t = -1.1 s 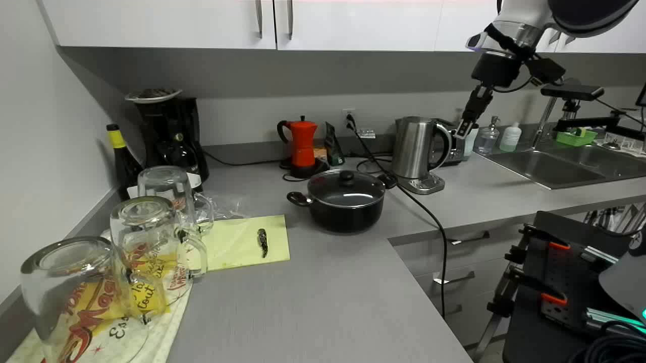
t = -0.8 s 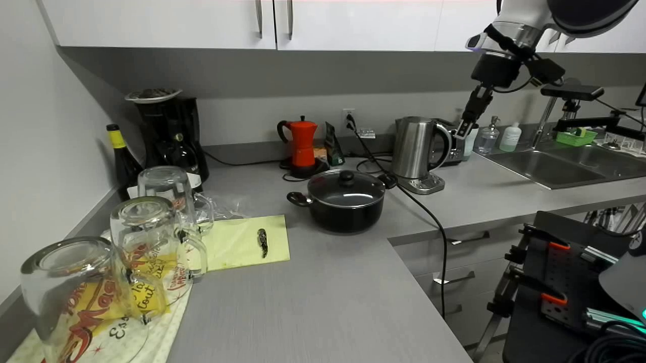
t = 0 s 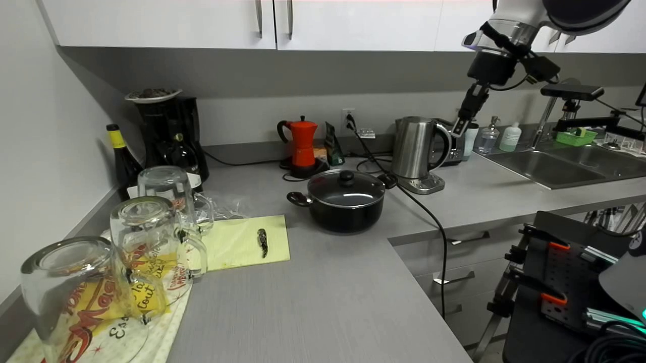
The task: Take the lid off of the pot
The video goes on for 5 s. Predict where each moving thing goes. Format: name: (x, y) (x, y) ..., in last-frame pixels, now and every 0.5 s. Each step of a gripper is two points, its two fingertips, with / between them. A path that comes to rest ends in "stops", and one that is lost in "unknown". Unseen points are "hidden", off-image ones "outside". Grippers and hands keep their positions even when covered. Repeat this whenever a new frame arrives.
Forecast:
gripper: (459, 131)/(454, 136) (434, 122)/(425, 126) (394, 111)/(378, 114) (371, 111)/(352, 114) (364, 130)/(346, 135) (362, 146)/(344, 152) (358, 157)/(340, 164) (355, 166)/(338, 174) (356, 170)/(339, 179) (354, 174)/(342, 180) (352, 176)/(343, 180)

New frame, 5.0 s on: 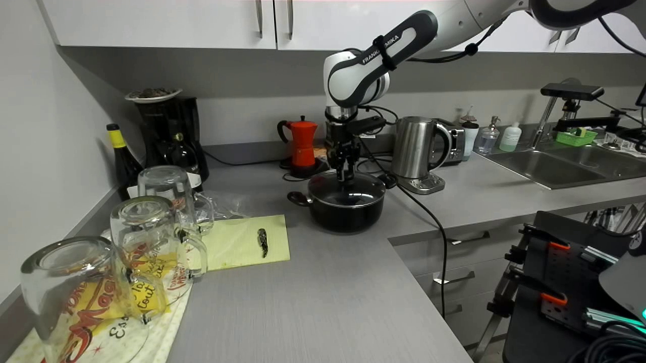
glass pot lid: (346, 187) (345, 181) (346, 162) (348, 170) (347, 194) (346, 227) (340, 258) (333, 271) (333, 275) (337, 279) (337, 281)
gripper: (352, 176)/(343, 180) (350, 169)/(341, 174) (350, 149)/(341, 154) (353, 153)/(345, 159) (349, 174)/(343, 184) (345, 206)/(343, 219) (339, 236)/(338, 251) (332, 250)/(331, 265) (331, 252)/(331, 266) (336, 257)/(336, 271) (336, 254)/(336, 274)

